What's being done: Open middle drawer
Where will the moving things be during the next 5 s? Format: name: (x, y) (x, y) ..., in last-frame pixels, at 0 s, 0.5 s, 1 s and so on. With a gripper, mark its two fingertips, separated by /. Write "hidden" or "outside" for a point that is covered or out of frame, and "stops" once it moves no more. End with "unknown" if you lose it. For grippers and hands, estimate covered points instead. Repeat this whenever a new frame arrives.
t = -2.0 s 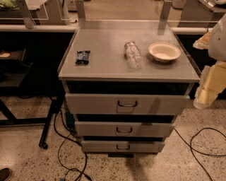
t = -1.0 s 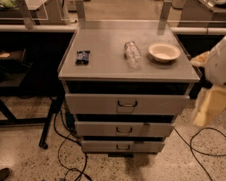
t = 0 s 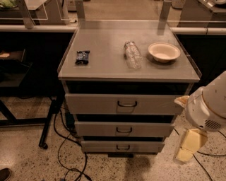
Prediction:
robot gripper with yellow fingers: (175, 101)/(179, 162) (169, 108)/(171, 165) (163, 115)/(163, 168) (158, 120)/(157, 170) (154, 123)/(151, 171) (149, 125)/(146, 167) (149, 127)/(145, 168) (143, 131)/(138, 170) (139, 129)/(134, 166) (140, 129)/(135, 166) (140, 125)/(134, 160)

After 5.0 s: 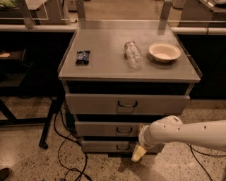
grey drawer with black handle: (124, 128) (124, 128) (124, 128) (124, 128) (124, 128) (124, 128) (124, 128) (124, 131) (124, 136) (125, 142) (125, 146)
robot gripper with yellow fingers: (140, 125)/(134, 160) (139, 123)/(134, 158) (139, 122)/(133, 156) (137, 121)/(132, 154) (135, 120)/(131, 153) (134, 121)/(131, 153) (133, 121)/(130, 154) (133, 125)/(131, 158) (135, 135)/(134, 162) (137, 142)/(139, 167) (141, 134)/(142, 175)

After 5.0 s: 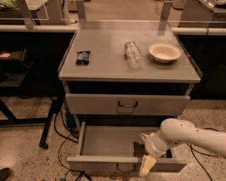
robot gripper with yellow fingers: (141, 134)/(142, 175) (141, 136)/(143, 177) (144, 143)/(147, 179) (147, 150)/(152, 180) (148, 153)/(154, 180) (150, 156)/(156, 180) (152, 161)/(160, 180) (159, 165)/(168, 180) (165, 168)/(174, 180) (149, 155)/(156, 180) (144, 151)/(150, 180)

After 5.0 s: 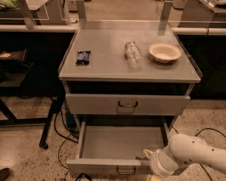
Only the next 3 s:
robot gripper with yellow fingers: (144, 151)/(150, 180) (142, 148)/(148, 180) (141, 147)/(146, 180) (142, 154)/(147, 180) (142, 157)/(148, 180) (146, 159)/(152, 180) (156, 165)/(164, 180)

